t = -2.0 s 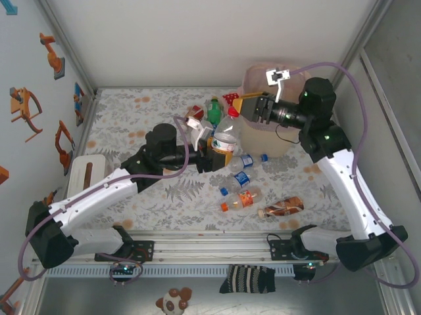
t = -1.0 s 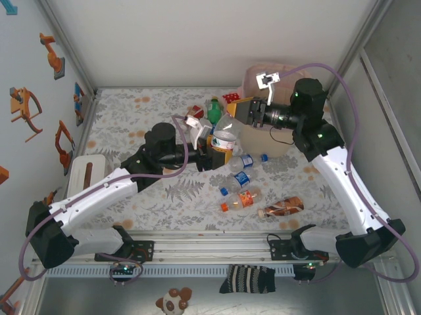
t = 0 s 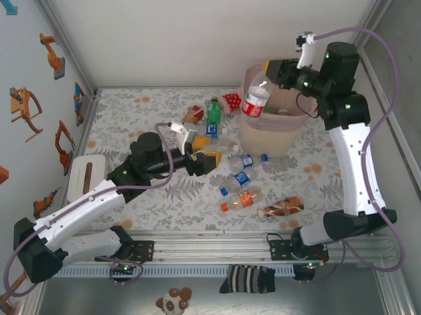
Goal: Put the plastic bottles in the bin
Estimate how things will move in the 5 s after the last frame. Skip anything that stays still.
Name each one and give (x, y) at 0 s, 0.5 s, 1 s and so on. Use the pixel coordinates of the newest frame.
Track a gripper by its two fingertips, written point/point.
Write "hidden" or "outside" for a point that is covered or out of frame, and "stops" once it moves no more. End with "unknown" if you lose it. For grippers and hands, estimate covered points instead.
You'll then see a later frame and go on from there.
clear bottle with red cap and label: (258, 93) (289, 91) (288, 104) (287, 117) (287, 118) (287, 118) (287, 118) (287, 118) (287, 118) (287, 118) hidden
clear bottle with bright blue label: (237, 182) (237, 182) (237, 182) (237, 182) (237, 182) (237, 182) (237, 182) (238, 182) (239, 182) (241, 173) (239, 142)
robot's left gripper: (209, 139)/(220, 152) (206, 140)/(217, 153) (205, 140)/(217, 152) (204, 140)/(216, 153) (203, 143)/(215, 155) (209, 155)/(221, 165) (222, 172)/(232, 184) (219, 183)/(228, 194) (222, 189)/(227, 194) (223, 178)/(227, 183) (221, 155)/(225, 160)
robot's right gripper: (265, 64)/(271, 64) (293, 59)/(300, 59) (284, 92)/(291, 92) (278, 102)/(285, 102) (278, 100)/(292, 100) (286, 85)/(302, 85) (292, 100)/(308, 100) (293, 109)/(309, 109) (293, 111)/(309, 111) (292, 110)/(309, 111) (282, 107)/(294, 108)

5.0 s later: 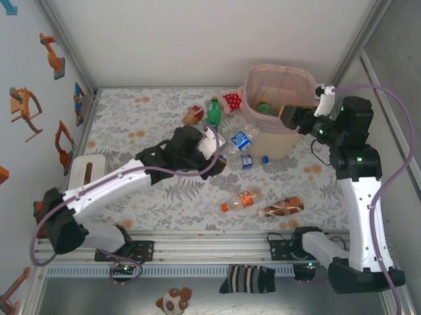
clear bottle with bright blue label: (239, 142) (236, 134) (232, 126) (235, 114) (258, 95) (281, 95) (280, 111) (279, 115) stops
robot's left gripper: (221, 156)/(225, 160) (217, 140)/(221, 144) (218, 139)/(222, 144) (218, 137)/(223, 144) (209, 137)/(218, 146) (205, 139)/(215, 148) (206, 140)/(215, 149) (206, 140)/(215, 149) (207, 142)/(217, 151) (223, 161)/(232, 171) (223, 188)/(231, 201)
robot's right gripper: (282, 107)/(295, 108) (248, 101)/(256, 100) (229, 102)/(236, 103) (231, 99)/(237, 100) (264, 64)/(276, 67) (279, 72)/(294, 74) (272, 102)/(285, 103) (268, 110)/(284, 112) (272, 102)/(290, 103) (281, 91)/(301, 93) (290, 100)/(311, 102)

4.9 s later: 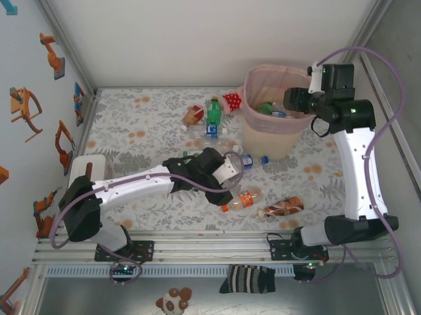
clear bottle with orange cap and label: (242, 200) (242, 200) (242, 200) (243, 195) (242, 175) (244, 145) (250, 134) (255, 125) (257, 123) (264, 112) (277, 88)
robot's left gripper: (223, 182)/(231, 194) (220, 198)/(229, 212) (222, 204)/(228, 214) (223, 206)/(226, 211) (225, 187)/(228, 192) (229, 162)/(233, 167) (239, 153)/(242, 158) (247, 146)/(249, 151) (250, 147)/(253, 151) (248, 144)/(253, 153) (233, 143)/(241, 155)
robot's right gripper: (289, 97)/(310, 100) (290, 104)/(311, 106) (290, 104)/(311, 106) (291, 103)/(312, 106) (288, 102)/(308, 105) (272, 101)/(287, 105) (261, 103)/(272, 105) (259, 108)/(267, 107) (260, 110)/(268, 109) (263, 107)/(270, 107) (283, 75)/(295, 80)

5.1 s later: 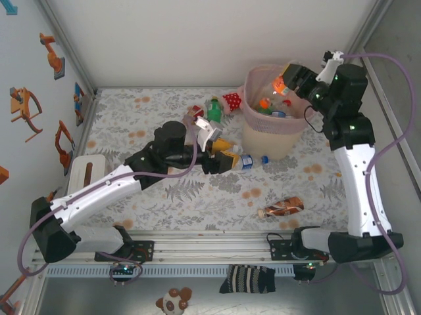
clear bottle with orange cap and label: (279, 85) (274, 86) (261, 96) (260, 99) (259, 101) (259, 103) (260, 106) stops
robot's left gripper: (231, 144)/(238, 155) (223, 145)/(232, 156) (216, 146)/(225, 157) (215, 145)/(224, 156) (214, 145)/(224, 155) (215, 146)/(225, 156) (214, 145)/(223, 156) (213, 153)/(224, 163) (225, 151)/(235, 165) (231, 149)/(240, 164) (232, 156)/(240, 169)
robot's right gripper: (287, 68)/(299, 75) (285, 67)/(296, 76) (258, 78)/(271, 80) (254, 80)/(272, 82) (262, 66)/(277, 67) (261, 84)/(266, 85) (258, 95)/(264, 95) (274, 79)/(283, 80) (299, 101)/(309, 103) (303, 108)/(314, 110) (301, 108)/(312, 110)

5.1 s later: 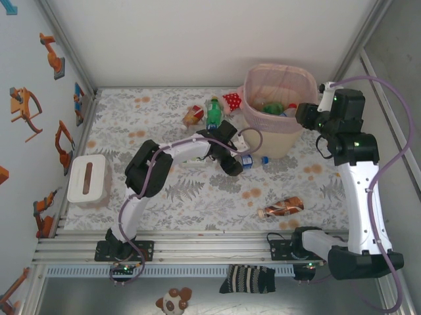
clear bottle with blue and white label: (247, 161) (246, 164) (247, 152) (250, 139) (253, 135) (258, 122) (265, 105) (290, 88) (284, 92) (276, 95) (275, 96)
robot's left gripper: (233, 158)/(240, 169) (231, 163)/(237, 172) (231, 154)/(237, 163) (236, 141)/(242, 150) (240, 138)/(246, 147) (242, 136)/(248, 145) (237, 131)/(246, 144) (224, 129)/(235, 141) (219, 129)/(230, 141) (214, 128)/(225, 140) (211, 129)/(223, 141)
robot's right gripper: (301, 108)/(312, 110) (304, 108)/(315, 110) (295, 112)/(306, 115) (275, 116)/(285, 122) (271, 114)/(276, 119) (271, 112)/(274, 115) (282, 90)/(285, 93) (303, 63)/(310, 65) (287, 75)/(294, 74) (269, 87)/(283, 81) (269, 73)/(283, 70)

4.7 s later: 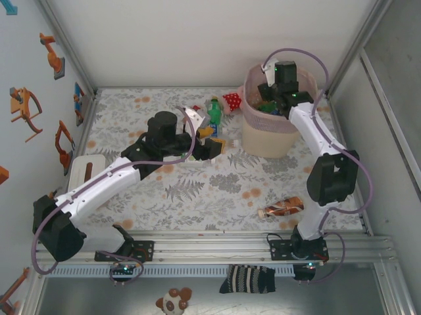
clear bottle with white cap and lime label: (195, 159) (195, 159) (195, 159) (195, 159) (195, 160) (195, 163) (196, 165) (196, 166) (199, 159) (209, 140) (213, 131)
robot's left gripper: (213, 128)/(224, 140) (210, 129)/(222, 141) (201, 136)/(213, 146) (185, 144)/(201, 155) (187, 142)/(202, 152) (188, 153)/(202, 163) (185, 163)/(199, 175) (184, 166)/(196, 177) (185, 165)/(195, 174) (197, 143)/(208, 152) (206, 135)/(215, 145)
robot's right gripper: (265, 87)/(281, 81) (276, 74)/(287, 72) (273, 94)/(280, 94) (280, 84)/(288, 85) (292, 75)/(302, 76) (295, 77)/(305, 79) (296, 78)/(307, 79) (296, 78)/(307, 80) (295, 81)/(305, 82) (275, 88)/(284, 92) (236, 100)/(246, 103)

